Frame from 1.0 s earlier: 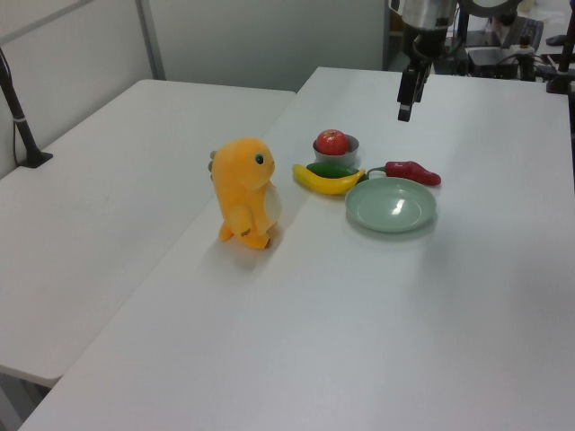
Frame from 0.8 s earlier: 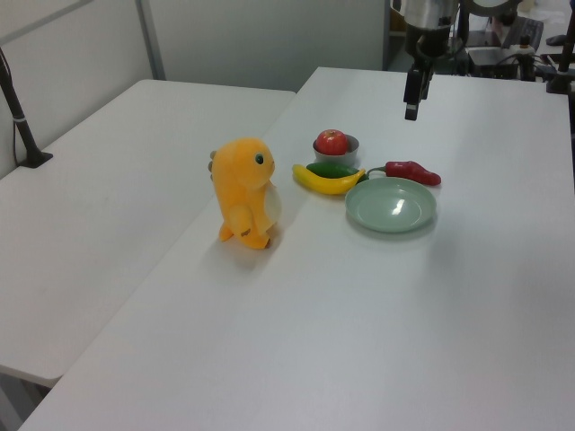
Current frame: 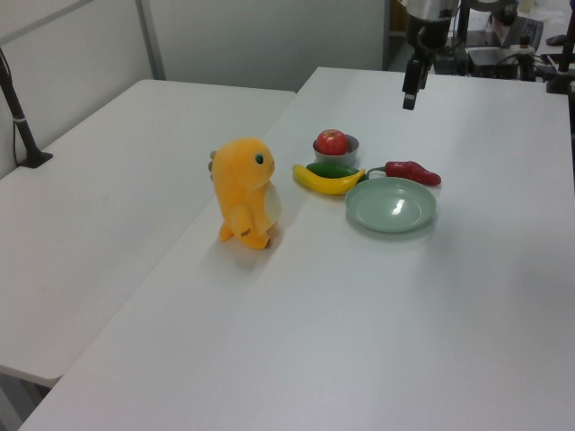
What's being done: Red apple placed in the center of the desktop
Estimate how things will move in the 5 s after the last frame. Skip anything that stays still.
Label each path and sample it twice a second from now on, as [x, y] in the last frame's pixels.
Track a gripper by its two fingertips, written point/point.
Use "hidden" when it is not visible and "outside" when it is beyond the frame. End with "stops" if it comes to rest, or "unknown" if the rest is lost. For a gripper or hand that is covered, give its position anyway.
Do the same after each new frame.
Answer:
red apple: [332, 145] [332, 145] [332, 145] [332, 145] [332, 145] [332, 145] [332, 145] [332, 144] [333, 143] [332, 140] [333, 129]
gripper: [418, 88]/[408, 108] [385, 91]/[371, 110] [370, 96]/[356, 114] [355, 102]/[342, 122] [347, 112]/[336, 133] [346, 116]/[338, 139] [342, 123]/[335, 146] [339, 126]/[333, 149] [337, 128]/[333, 146] [337, 128]/[333, 146] [336, 111]/[332, 128]

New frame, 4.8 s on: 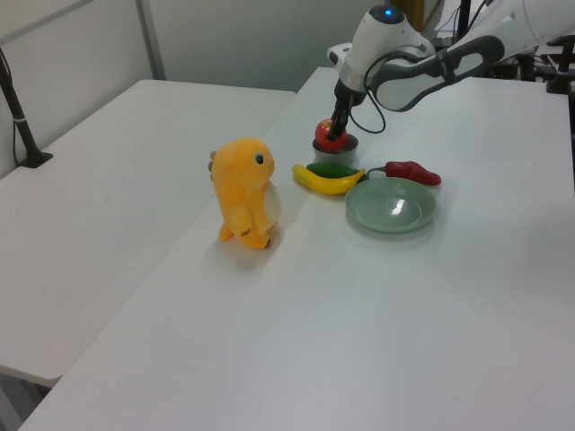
red apple: [331, 135] [337, 121] [353, 129] [377, 155] [389, 200] [387, 233] [373, 238] [378, 238] [383, 239] stops
gripper: [335, 120]/[332, 137] [343, 105]/[339, 122] [355, 111]/[354, 128] [376, 135]/[380, 151] [384, 172]/[392, 189] [380, 216]/[390, 233] [368, 217]/[375, 238] [365, 208]/[374, 234] [370, 158]/[375, 183] [382, 118]/[372, 140] [406, 75]/[388, 91]

